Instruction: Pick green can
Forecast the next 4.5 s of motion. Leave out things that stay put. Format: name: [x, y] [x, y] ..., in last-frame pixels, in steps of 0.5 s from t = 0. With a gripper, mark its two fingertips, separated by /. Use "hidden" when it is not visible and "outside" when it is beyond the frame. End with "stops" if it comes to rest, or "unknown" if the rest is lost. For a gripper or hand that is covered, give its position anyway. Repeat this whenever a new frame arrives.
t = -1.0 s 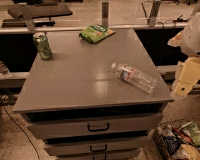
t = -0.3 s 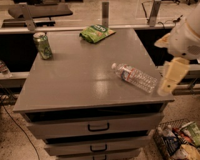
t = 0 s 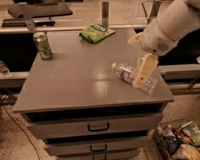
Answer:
green soda can: [43, 46] [43, 46] [43, 46] [43, 46] [43, 46] [43, 46] [43, 46] [44, 43] [49, 35] [52, 28]
robot gripper with yellow fingers: [136, 85]/[128, 42] [121, 80]/[114, 35] [105, 74]/[103, 33] [78, 65]/[84, 29] [58, 58]/[68, 26] [43, 55]/[55, 29] [35, 51]/[46, 33] [34, 45]/[43, 35] [39, 36]/[47, 27] [41, 27]/[50, 18]

